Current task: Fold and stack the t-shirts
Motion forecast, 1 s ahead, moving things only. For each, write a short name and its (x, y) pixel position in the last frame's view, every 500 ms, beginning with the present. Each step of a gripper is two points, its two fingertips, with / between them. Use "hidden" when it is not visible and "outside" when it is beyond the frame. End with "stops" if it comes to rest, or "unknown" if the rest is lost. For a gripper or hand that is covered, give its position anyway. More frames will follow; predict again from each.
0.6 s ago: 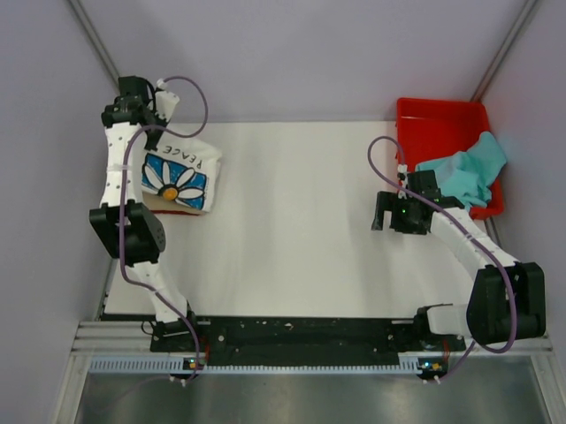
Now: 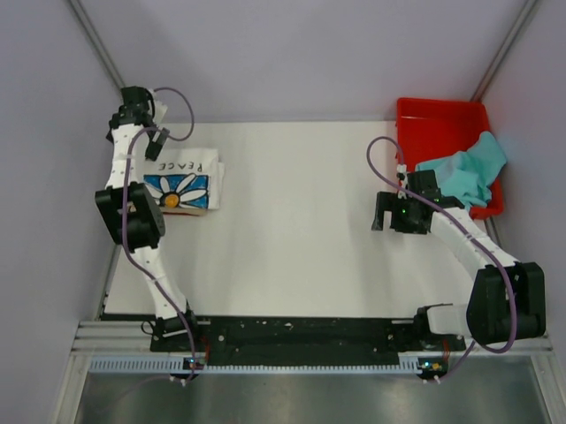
robot's left gripper: (118, 145)/(147, 158) (195, 165)/(219, 185) (201, 238)/(223, 255)
robot's right gripper: (374, 228)/(403, 230) (375, 222)/(405, 224) (377, 217)/(407, 219)

